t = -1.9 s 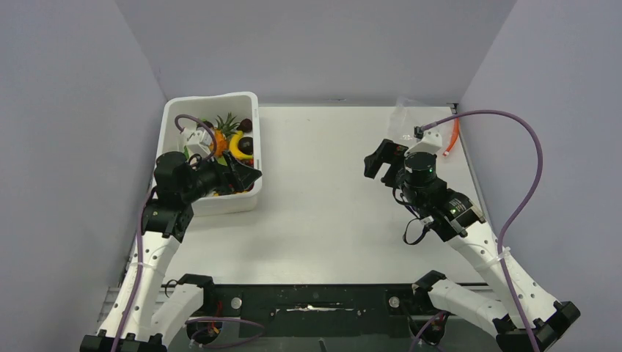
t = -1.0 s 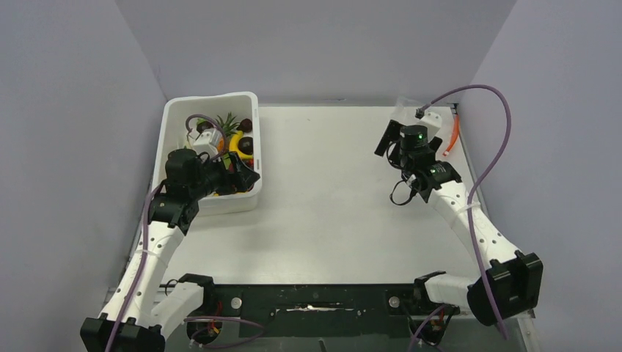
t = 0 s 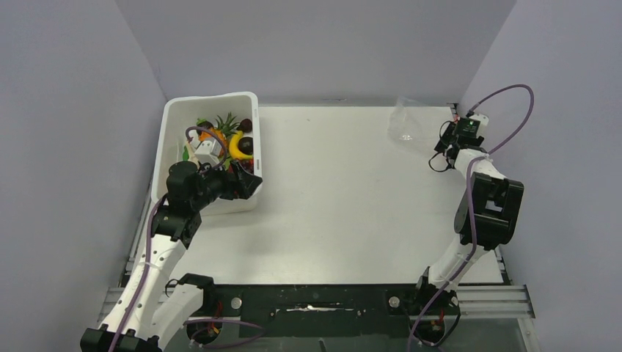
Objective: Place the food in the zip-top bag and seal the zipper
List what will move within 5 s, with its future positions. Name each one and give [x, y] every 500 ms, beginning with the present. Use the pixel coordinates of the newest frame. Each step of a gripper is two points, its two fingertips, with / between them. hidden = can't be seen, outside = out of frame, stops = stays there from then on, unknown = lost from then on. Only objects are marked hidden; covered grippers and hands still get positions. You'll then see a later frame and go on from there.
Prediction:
clear zip-top bag with orange zipper: [423, 128] [423, 128] [421, 128] [415, 128] [401, 134] [379, 141] [354, 152] [330, 157] [319, 160] stops
robot's left gripper: [240, 176]/[261, 178] [240, 176]/[261, 178] [240, 176]/[261, 178] [240, 176]/[261, 178] [240, 176]/[261, 179] [253, 180]/[271, 182] [291, 174]/[307, 175] [304, 156]/[320, 154] [309, 154]/[322, 151] [308, 154]/[318, 152] [312, 152]/[314, 151]
robot's right gripper: [443, 148]/[459, 156] [445, 148]/[458, 157] [440, 151]/[448, 157] [440, 152]/[443, 154] [430, 150]/[432, 151] [406, 151]/[408, 152] [376, 163]/[378, 163] [350, 178]/[352, 177] [337, 189]/[339, 187] stops

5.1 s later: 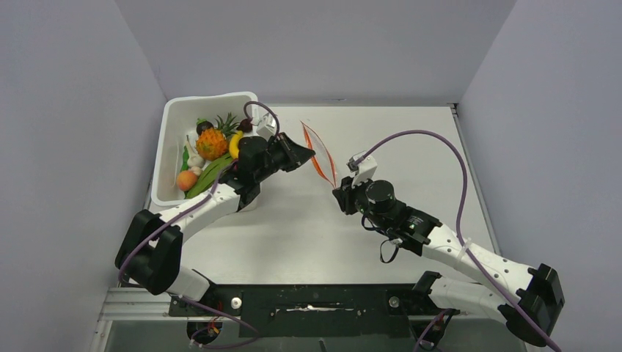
clear zip-top bag with orange zipper: [317, 162] [317, 166] [316, 167] [318, 171] [330, 174] [351, 176] [358, 174] [328, 183] [325, 188] [329, 185] [329, 182]
robot's left gripper: [313, 152]/[314, 151] [313, 156]/[314, 155] [314, 156]/[315, 156] [314, 161]/[315, 161] [304, 168]/[305, 168] [300, 168]/[312, 169] [292, 170]/[306, 170] [311, 177]/[317, 178] [306, 186]/[313, 186] [303, 185]/[310, 185] [288, 164]/[307, 165]
robot's right gripper: [333, 191]/[337, 189] [328, 173]/[341, 171] [332, 172]/[341, 171] [340, 167]/[343, 167] [362, 162]/[365, 162] [363, 169]/[365, 169] [360, 174]/[363, 174] [330, 177]/[333, 177] [333, 174]/[335, 174] [340, 174]/[342, 174] [339, 175]/[342, 175]

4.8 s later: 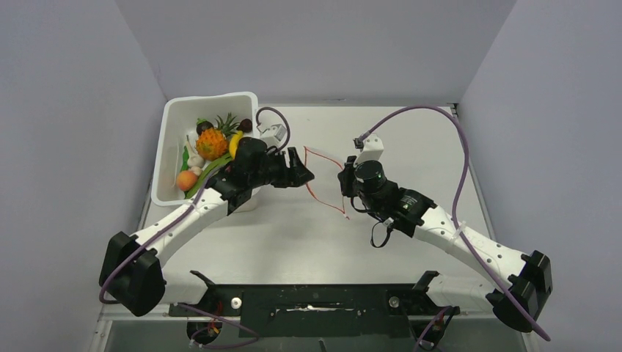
clear zip-top bag with orange zipper: [328, 183] [330, 180] [331, 179] [332, 178] [332, 177] [332, 176] [333, 176] [332, 177] [327, 178] [321, 175] [314, 172]
dark red sweet potato: hidden hidden hidden [231, 167] [231, 167] [231, 167] [231, 165] [226, 165] [220, 164] [234, 153] [261, 147]
robot's left gripper: [298, 175]/[313, 175] [254, 148]/[276, 146] [212, 149]/[230, 142] [223, 161]/[243, 156] [225, 166]/[245, 160] [229, 167]/[241, 164] [228, 166]/[240, 163] [220, 156]/[233, 152] [212, 152]/[225, 148] [222, 136]/[232, 132] [246, 135]/[251, 130]
robot's right gripper: [339, 175]/[342, 175] [340, 175]/[343, 174] [341, 174]/[344, 174] [341, 175]/[344, 174] [342, 173]/[344, 173] [341, 173]/[343, 173] [341, 174]/[343, 173] [340, 175]/[342, 175] [335, 176]/[337, 176] [329, 173]/[331, 173] [319, 167]/[321, 167]

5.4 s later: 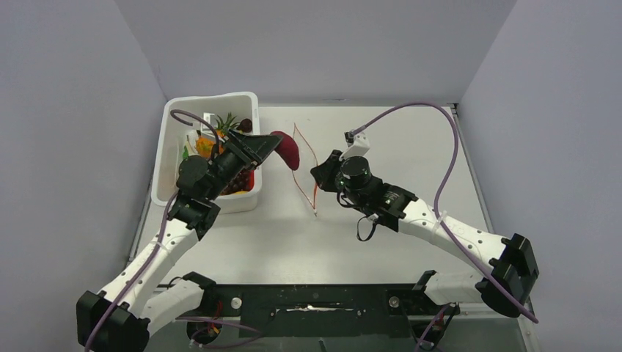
clear zip-top bag with orange zipper: [309, 171] [304, 173] [304, 175] [306, 177] [315, 175] [320, 178] [324, 179] stops
dark red sweet potato: [286, 150] [292, 157] [295, 167] [302, 177] [313, 181] [323, 184] [326, 185] stops
robot's left gripper: [277, 138]/[281, 135] [284, 146]/[290, 144] [285, 152]/[293, 151] [284, 161]/[297, 159] [271, 156]/[286, 155] [228, 148]/[247, 143] [212, 163]/[231, 155] [212, 181]/[233, 174] [218, 183]/[236, 178] [224, 178]/[232, 176] [221, 162]/[227, 160]
robot's right gripper: [312, 171]/[314, 171] [309, 173]/[311, 173] [309, 173]/[311, 174] [309, 173]/[311, 173] [318, 172]/[320, 172] [327, 175]/[329, 175] [332, 177]/[334, 177] stops

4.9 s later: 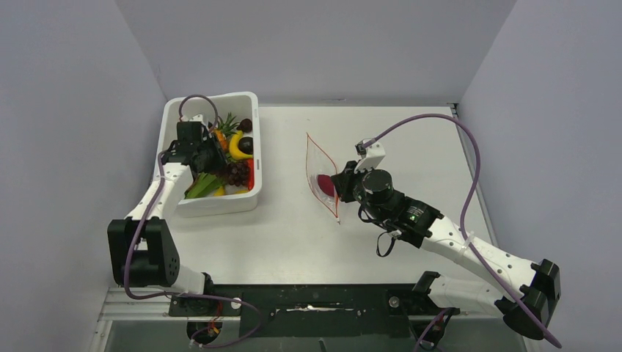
clear zip-top bag with orange zipper: [325, 180] [325, 180] [324, 181] [323, 179] [323, 178] [325, 179] [321, 177] [320, 177] [315, 177] [309, 177] [305, 177]
dark red sweet potato: [328, 186] [331, 187] [331, 188] [331, 186] [333, 185] [333, 185] [333, 183] [332, 183] [326, 184] [316, 185] [308, 186]
bunch of dark red grapes: [232, 174] [230, 177] [229, 181] [230, 181] [231, 179] [229, 176] [227, 172] [228, 157] [244, 156] [261, 147] [271, 150]
robot's left gripper: [221, 163]/[228, 161] [219, 160]/[225, 158] [211, 162]/[229, 155] [216, 182]/[236, 176] [223, 182]/[230, 179] [216, 162]/[223, 159] [219, 160]/[226, 157] [220, 138]/[227, 136] [237, 134]/[242, 132] [258, 122]/[261, 120] [274, 122]/[277, 120]
robot's right gripper: [332, 177]/[334, 177] [332, 178]/[334, 177] [330, 178]/[332, 178] [330, 175]/[332, 175] [330, 175]/[333, 175] [333, 175]/[335, 174] [324, 171]/[327, 171] [323, 171]/[325, 171] [315, 171]/[317, 171] [306, 168]/[308, 168] [301, 166]/[303, 166]

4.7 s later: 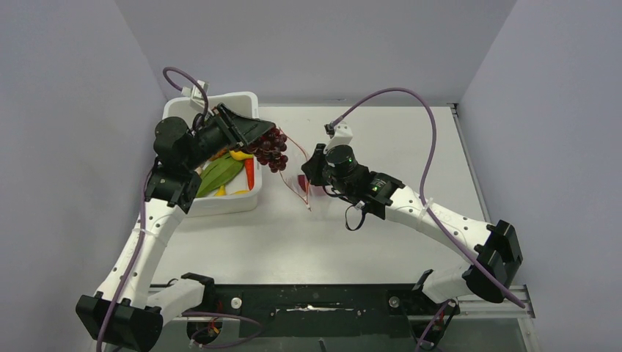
clear zip-top bag with orange zipper: [307, 177] [304, 178] [300, 179] [297, 179] [293, 177] [293, 179] [298, 186] [300, 188] [299, 184] [299, 182] [308, 182]
dark red sweet potato: [311, 186] [306, 186] [301, 187] [300, 189] [297, 187] [299, 186] [307, 187] [308, 189] [302, 192] [299, 194] [313, 189]
bunch of dark red grapes: [268, 149] [272, 151] [276, 153] [277, 159] [279, 168] [287, 179] [299, 193] [304, 199] [301, 198] [301, 196] [311, 196]
robot's left gripper: [268, 124]/[271, 122] [275, 120]/[277, 119] [278, 121]/[279, 120] [276, 135]/[279, 133] [280, 145]/[284, 143] [282, 156]/[289, 151] [269, 152]/[282, 148] [273, 190]/[285, 189] [282, 191]/[284, 191] [286, 167]/[288, 167] [290, 171]/[291, 171]
robot's right gripper: [303, 167]/[305, 167] [299, 167]/[302, 167] [296, 167]/[298, 167] [296, 170]/[298, 170] [293, 168]/[295, 167] [295, 165]/[297, 165] [306, 167]/[308, 167] [308, 167]/[310, 167] [310, 168]/[312, 168] [325, 167]/[327, 167] [327, 168]/[330, 168]

